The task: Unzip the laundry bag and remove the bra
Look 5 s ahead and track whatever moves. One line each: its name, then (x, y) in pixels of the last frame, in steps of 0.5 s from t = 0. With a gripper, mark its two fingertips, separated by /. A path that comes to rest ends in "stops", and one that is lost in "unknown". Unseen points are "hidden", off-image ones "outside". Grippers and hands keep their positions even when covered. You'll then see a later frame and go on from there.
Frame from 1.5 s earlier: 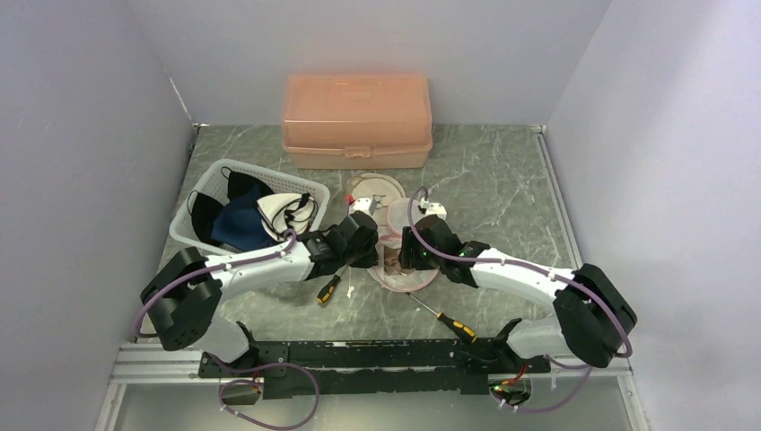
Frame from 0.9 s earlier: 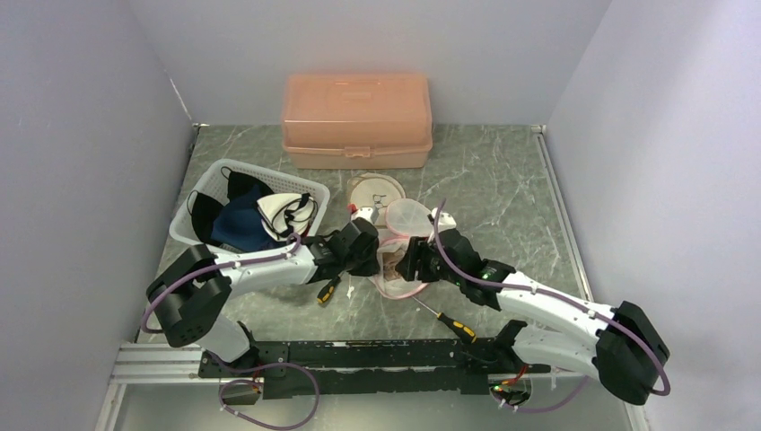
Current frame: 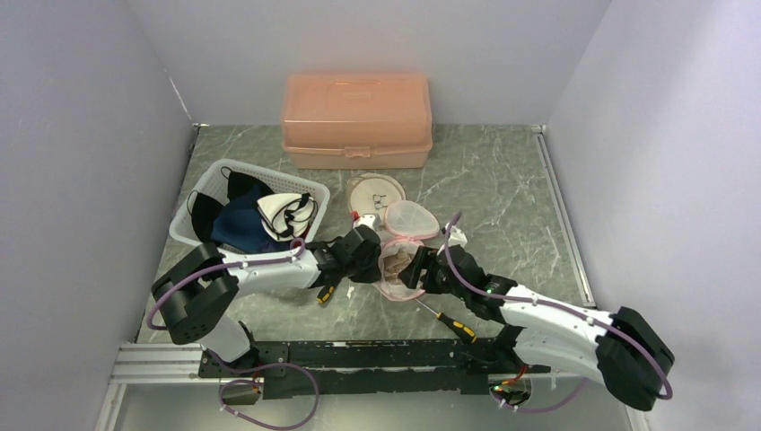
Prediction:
robot's right gripper: (400, 274)/(421, 277) (404, 260)/(427, 265) (404, 252)/(425, 256) (400, 263)/(422, 266) (404, 267)/(425, 271) (407, 259)/(427, 262) (403, 266)/(424, 269) (400, 263)/(420, 266) (404, 260)/(424, 263) (404, 257)/(425, 259) (396, 259)/(417, 262)

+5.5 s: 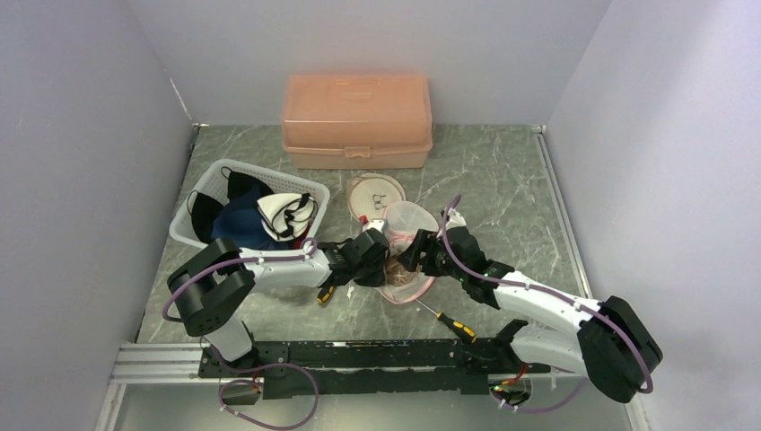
white mesh laundry bag with pink trim: (405, 254) (405, 254) (402, 254) (398, 254) (395, 256) (390, 259) (392, 254) (393, 251) (394, 251) (396, 252) (401, 243)
beige bra: (401, 270) (401, 269) (400, 268) (398, 266) (395, 263) (389, 260) (391, 255) (392, 252) (394, 251) (396, 252) (402, 243)
robot's left gripper: (384, 280)/(384, 280) (384, 280)/(384, 280) (384, 280)/(384, 280) (381, 277)/(381, 277) (366, 265)/(366, 265) (354, 252)/(354, 252) (360, 261)/(360, 261) (372, 263)/(372, 263) (371, 263)/(371, 263) (360, 262)/(375, 263) (373, 271)/(387, 271)
robot's right gripper: (398, 257)/(419, 260) (400, 265)/(421, 268) (399, 267)/(409, 269) (408, 263)/(409, 263) (407, 269)/(408, 268) (403, 268)/(404, 267) (401, 267)/(402, 267) (412, 248)/(412, 248) (401, 253)/(401, 253) (410, 253)/(411, 253) (412, 245)/(413, 246)

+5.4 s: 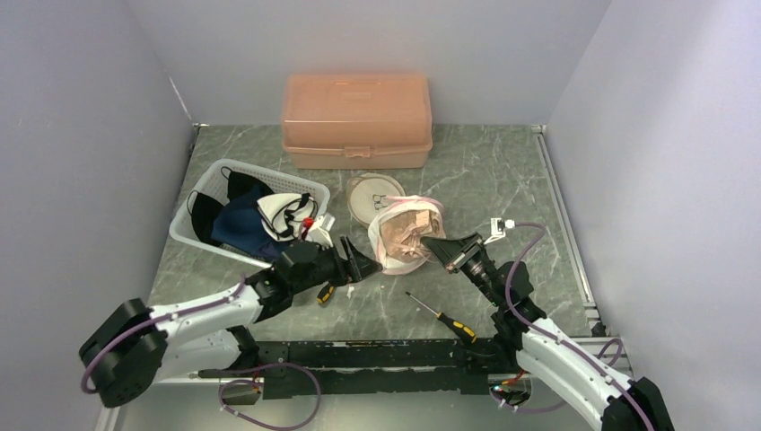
beige bra: (408, 235) (408, 228) (406, 226) (407, 227) (402, 248) (400, 265) (394, 268) (387, 272) (386, 273) (385, 271) (389, 257)
robot's left gripper: (365, 269)/(381, 266) (373, 267)/(389, 265) (382, 261)/(395, 259) (395, 259)/(395, 259) (381, 266)/(381, 266) (373, 279)/(373, 279) (354, 283)/(357, 282) (349, 286)/(353, 285) (360, 289)/(362, 289) stops
robot's right gripper: (423, 237)/(424, 238) (423, 236)/(423, 236) (421, 236)/(421, 236) (421, 235)/(421, 236) (414, 254)/(414, 254) (417, 274)/(417, 274) (412, 265)/(424, 271) (404, 268)/(423, 275) (391, 286)/(412, 295) (385, 272)/(400, 280) (393, 274)/(394, 274)

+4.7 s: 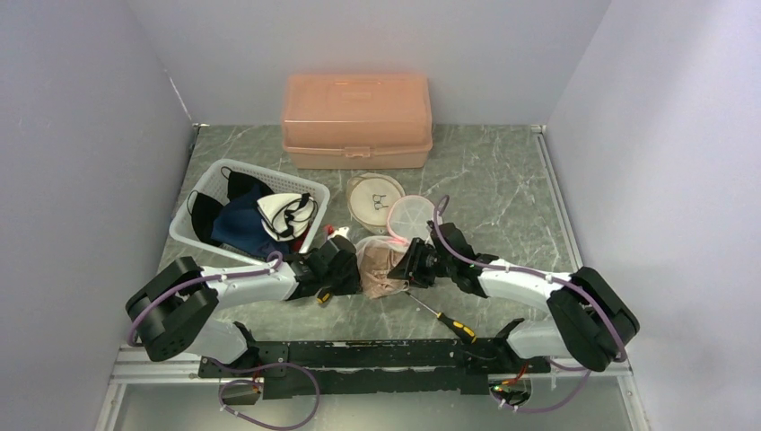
beige bra: (384, 270) (391, 250) (399, 230) (404, 218) (409, 212) (408, 209) (409, 202) (399, 211) (388, 221) (372, 223) (336, 206)
robot's left gripper: (362, 288)/(364, 288) (359, 288)/(361, 288) (348, 285)/(363, 284) (344, 260)/(365, 259) (358, 229)/(371, 231) (367, 214)/(371, 227) (366, 212)/(368, 227) (372, 211)/(375, 224) (384, 215)/(384, 219) (375, 219)/(375, 219) (328, 198)/(329, 198)
robot's right gripper: (388, 275)/(396, 279) (394, 266)/(395, 266) (409, 254)/(410, 254) (426, 219)/(427, 219) (423, 222)/(424, 222) (414, 225)/(414, 224) (422, 213)/(422, 213) (408, 223)/(408, 223) (404, 233)/(404, 232) (412, 241)/(423, 221) (443, 221)/(464, 206)

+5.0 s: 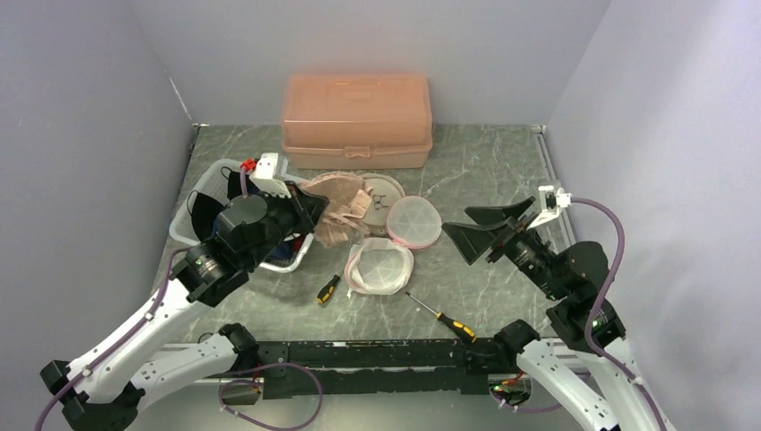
beige bra: (335, 206) (291, 204) (262, 213) (287, 218) (317, 223) (349, 233) (349, 233) (340, 232) (307, 170) (248, 189) (233, 200)
robot's left gripper: (325, 198)/(326, 198) (254, 199)/(254, 198) (236, 217)/(237, 216) (227, 228)/(250, 204) (281, 236)/(312, 226) (286, 230)/(319, 224) (322, 228)/(355, 230) (340, 224)/(340, 224) (313, 168)/(313, 168) (237, 166)/(237, 166) (239, 180)/(239, 180)
robot's right gripper: (444, 221)/(466, 207) (435, 227)/(460, 227) (424, 240)/(448, 244) (429, 237)/(455, 247) (420, 234)/(444, 242) (420, 231)/(444, 237) (421, 235)/(446, 242) (422, 233)/(447, 239) (424, 230)/(449, 235) (421, 232)/(446, 236) (420, 236)/(444, 240)

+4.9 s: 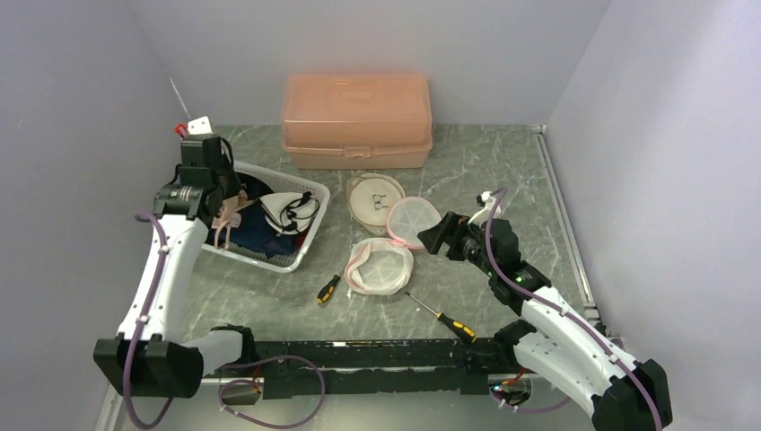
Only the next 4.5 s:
white mesh laundry bag with pink trim: (394, 248) (394, 248) (394, 248) (394, 248) (394, 248) (394, 248) (398, 241) (413, 242) (422, 246) (424, 248)
beige bra: (228, 205) (246, 187) (242, 183) stops
robot's left gripper: (231, 182)/(231, 182) (244, 197)/(277, 187) (261, 197)/(296, 190) (338, 267)/(368, 267) (339, 276)/(365, 275) (350, 276)/(354, 275) (354, 261)/(354, 261) (349, 245)/(379, 247) (354, 278)/(377, 274) (373, 273)/(384, 270)
robot's right gripper: (420, 234)/(444, 237) (420, 238)/(444, 242) (421, 238)/(446, 242) (427, 236)/(452, 244) (422, 242)/(444, 253) (421, 237)/(425, 241) (434, 219)/(435, 219) (450, 221)/(450, 221) (459, 238)/(460, 238) (460, 237)/(461, 238)

